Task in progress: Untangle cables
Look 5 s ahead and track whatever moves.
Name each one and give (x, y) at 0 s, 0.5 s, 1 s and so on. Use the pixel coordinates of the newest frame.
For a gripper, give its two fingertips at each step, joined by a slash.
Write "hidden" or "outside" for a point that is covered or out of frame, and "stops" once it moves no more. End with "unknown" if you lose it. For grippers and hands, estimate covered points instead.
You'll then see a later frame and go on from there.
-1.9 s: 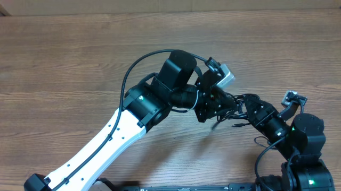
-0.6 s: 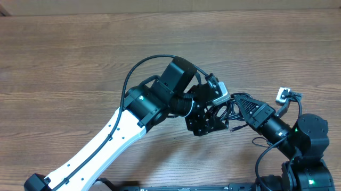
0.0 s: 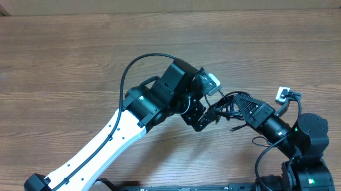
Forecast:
tangled black cable bundle: (230, 106) (229, 104) (231, 105) (227, 110) (221, 116) (219, 114) (219, 113) (220, 112) (223, 110) (221, 113) (216, 121)
robot's left gripper: (198, 94)/(217, 117) (176, 89)/(203, 103) (193, 100)/(211, 123) (193, 98)/(206, 127) (201, 102)/(203, 107) (180, 90)/(180, 90) (177, 92)/(177, 92) (156, 92)/(185, 93) (154, 85)/(183, 86) (178, 81)/(199, 96) (198, 89)/(206, 118)
robot's right gripper: (236, 98)/(236, 99) (237, 98)/(237, 98) (240, 98)/(240, 98) (232, 102)/(232, 102) (226, 108)/(226, 107) (225, 107)/(226, 107) (225, 107)/(225, 107) (226, 106)/(227, 105) (231, 104)/(231, 104) (228, 107)/(228, 107) (220, 115)/(220, 115)

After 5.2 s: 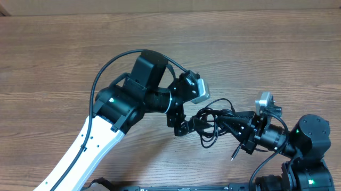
tangled black cable bundle: (215, 124) (216, 128) (217, 132) (218, 133) (210, 117) (209, 104) (212, 97) (216, 95) (222, 99) (220, 103) (217, 106)
robot's left gripper: (205, 94)/(211, 126) (211, 101)/(214, 127) (218, 121)/(218, 122) (218, 122)/(218, 122) (210, 107)/(210, 108) (202, 94)/(202, 94) (210, 91)/(210, 91) (213, 85)/(213, 85) (218, 90)/(219, 90) (214, 96)/(214, 96) (215, 99)/(215, 99)
robot's right gripper: (220, 116)/(220, 115) (218, 118)/(219, 118) (219, 118)/(220, 116) (219, 118)/(220, 115) (217, 118)/(229, 101) (231, 100)/(251, 100) (233, 99)/(255, 100) (223, 109)/(244, 99) (219, 115)/(238, 100) (221, 109)/(240, 98) (228, 102)/(249, 99)

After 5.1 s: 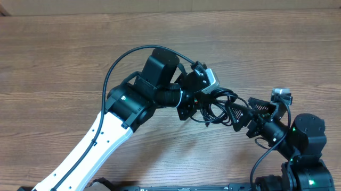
tangled black cable bundle: (217, 106) (224, 100) (226, 99) (228, 99) (220, 108) (210, 120) (203, 126) (204, 121) (205, 115) (214, 112) (219, 115)
robot's left gripper: (215, 99)/(215, 99) (223, 96)/(223, 96) (226, 106)/(226, 106) (227, 108)/(227, 108) (218, 107)/(218, 108) (216, 108)/(216, 108) (219, 102)/(219, 102) (221, 86)/(221, 86) (225, 81)/(225, 81) (236, 90)/(236, 90) (240, 86)/(240, 89)
robot's right gripper: (228, 103)/(249, 99) (229, 105)/(248, 100) (233, 102)/(254, 103) (239, 101)/(259, 108) (258, 100)/(279, 116) (251, 96)/(274, 107) (226, 112)/(249, 103) (218, 120)/(237, 103) (215, 124)/(230, 102) (213, 125)/(225, 106) (214, 115)/(215, 114)

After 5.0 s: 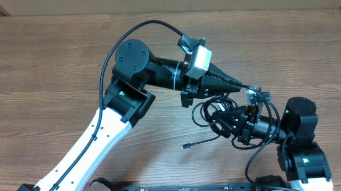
tangled black cable bundle: (219, 115) (226, 105) (231, 92) (235, 83) (235, 84) (235, 86) (238, 82) (238, 81) (239, 82) (236, 85) (234, 84)
robot's left gripper: (240, 86)/(240, 89) (219, 56)/(221, 88) (208, 69)/(213, 91) (184, 61)/(195, 75) (206, 69)/(213, 91) (215, 75)/(223, 97) (215, 80)/(221, 100) (207, 73)/(220, 94) (211, 63)/(224, 85) (217, 66)/(225, 81) (223, 76)/(223, 76)
robot's right gripper: (214, 115)/(215, 114) (218, 102)/(219, 102) (225, 84)/(225, 84) (232, 79)/(232, 78) (231, 81)/(231, 81) (229, 85)/(229, 84) (233, 80)/(233, 80) (234, 79)/(233, 79) (232, 81)/(232, 81) (229, 84)/(229, 84) (228, 86)/(228, 82)

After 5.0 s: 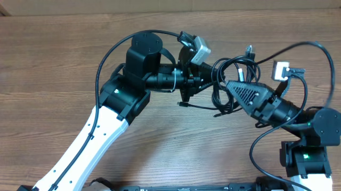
tangled black cable bundle: (234, 84) (222, 78) (216, 75) (215, 76) (212, 76) (213, 77) (223, 87) (228, 92) (229, 94) (229, 93) (224, 78)
robot's left gripper: (223, 76)/(223, 76) (207, 65)/(207, 65) (206, 66)/(206, 66) (205, 68)/(205, 68) (202, 68)/(202, 68) (200, 65)/(200, 65) (219, 79)/(219, 79) (222, 86)/(222, 86) (222, 85)/(222, 86) (221, 84)/(221, 84) (219, 68)/(219, 68)
robot's right gripper: (228, 86)/(228, 82) (232, 86)/(236, 84) (241, 91)/(250, 103) (253, 98)/(267, 116) (235, 95)/(245, 90) (233, 109)/(236, 93) (233, 112)/(235, 95) (234, 109)/(235, 97) (234, 111)/(234, 104) (234, 109)/(234, 109) (234, 109)/(234, 109)

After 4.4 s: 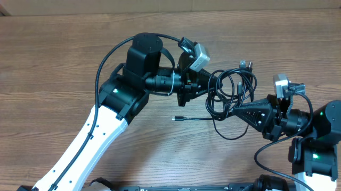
tangled black cable bundle: (230, 95) (225, 81) (220, 67) (221, 73) (224, 84) (228, 93) (232, 97) (230, 88) (221, 68) (227, 82) (229, 91)
robot's left gripper: (221, 84)/(221, 84) (219, 69)/(219, 69) (216, 59)/(216, 59) (221, 69)/(221, 69) (212, 74)/(212, 74) (223, 86)/(223, 86) (228, 88)/(228, 88) (225, 74)/(225, 74) (215, 58)/(215, 59) (223, 74)/(223, 74) (223, 84)/(223, 84)
robot's right gripper: (234, 109)/(234, 108) (234, 109)/(234, 109) (230, 113)/(230, 113) (230, 115)/(230, 102) (238, 103)/(240, 92) (237, 109)/(238, 99) (238, 103)/(238, 102) (237, 107)/(237, 107) (236, 108)/(236, 107) (236, 114)/(236, 102) (236, 114)/(236, 102)

